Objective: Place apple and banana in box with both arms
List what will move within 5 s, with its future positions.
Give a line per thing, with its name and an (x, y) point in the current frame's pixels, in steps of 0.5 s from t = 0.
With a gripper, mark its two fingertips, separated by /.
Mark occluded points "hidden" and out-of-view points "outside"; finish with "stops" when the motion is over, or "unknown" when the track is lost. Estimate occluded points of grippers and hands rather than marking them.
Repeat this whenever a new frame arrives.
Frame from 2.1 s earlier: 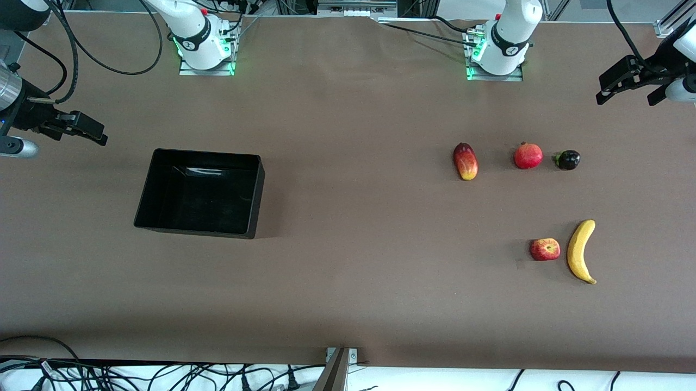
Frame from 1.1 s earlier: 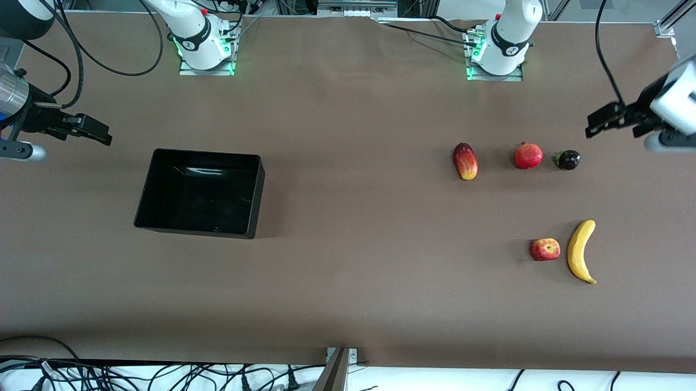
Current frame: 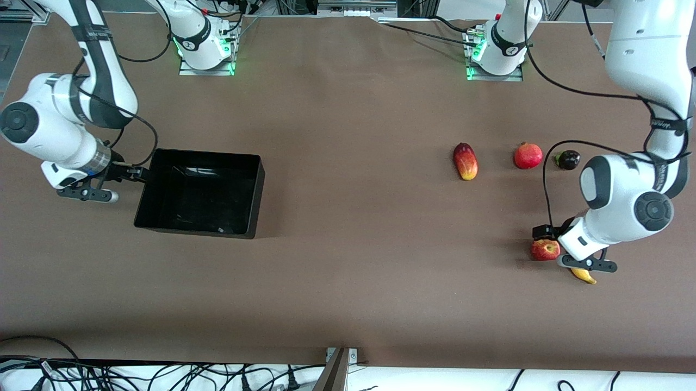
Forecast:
black box: (200, 193) (200, 193) (200, 194) (199, 198) (226, 198) (330, 187) (384, 196) (407, 199) (414, 195) stops
red-yellow apple: (545, 250) (545, 250) (545, 250) (547, 251) (547, 248) (547, 220) (525, 200) hidden hidden hidden hidden
robot's left gripper: (535, 239)/(566, 243) (527, 248)/(556, 252) (528, 251)/(558, 254) (534, 252)/(555, 254) (533, 252)/(553, 252) (532, 222)/(556, 223) (475, 187)/(499, 184) (431, 189)/(453, 185) (413, 192)/(434, 189) (389, 184)/(409, 182) (378, 177)/(397, 176)
robot's right gripper: (121, 179)/(151, 183) (136, 184)/(164, 186) (155, 182)/(163, 183) (154, 188)/(155, 188) (170, 189)/(171, 189) (267, 182)/(268, 182) (331, 190)/(332, 190) (356, 188)/(358, 188) (344, 192)/(365, 192) (281, 196)/(315, 195) (177, 206)/(214, 201)

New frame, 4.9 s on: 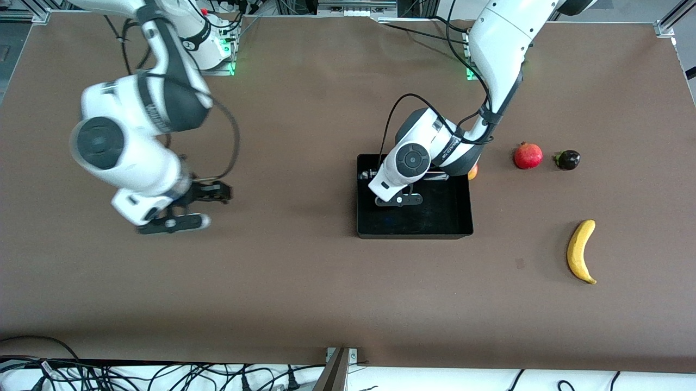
yellow banana: (581, 251) (581, 251) (581, 251) (581, 251) (581, 251) (581, 251) (581, 251) (581, 251) (579, 249) (548, 232) (489, 212)
robot's left gripper: (378, 177)/(397, 175) (379, 178)/(398, 177) (376, 180)/(403, 177) (429, 192)/(461, 190) (553, 214)/(587, 224) (574, 235)/(607, 249) (574, 245)/(605, 259) (560, 252)/(585, 260) (565, 255)/(577, 258) (532, 240)/(544, 242) (473, 225)/(485, 225)
robot's right gripper: (188, 204)/(225, 201) (106, 193)/(145, 189) (76, 183)/(117, 179) (58, 174)/(101, 171) (62, 177)/(107, 172) (40, 144)/(84, 142) (40, 130)/(85, 127) (41, 138)/(86, 135) (43, 132)/(87, 130) (45, 132)/(89, 130) (48, 135)/(91, 133)

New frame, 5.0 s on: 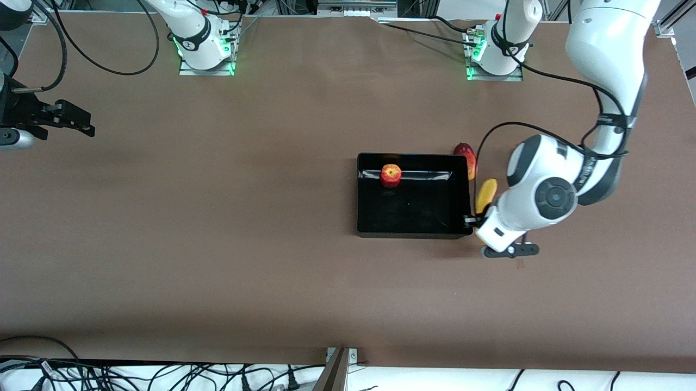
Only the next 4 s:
yellow banana: (486, 211) (460, 199) (437, 191) (434, 197) (432, 202) stops
robot's left gripper: (470, 224)/(483, 223) (430, 203)/(442, 202) (423, 201)/(434, 200) (418, 206)/(429, 206) (417, 210)/(428, 210) (412, 210)/(437, 211) (430, 209)/(462, 206) (516, 179)/(555, 169) (615, 141)/(660, 135)

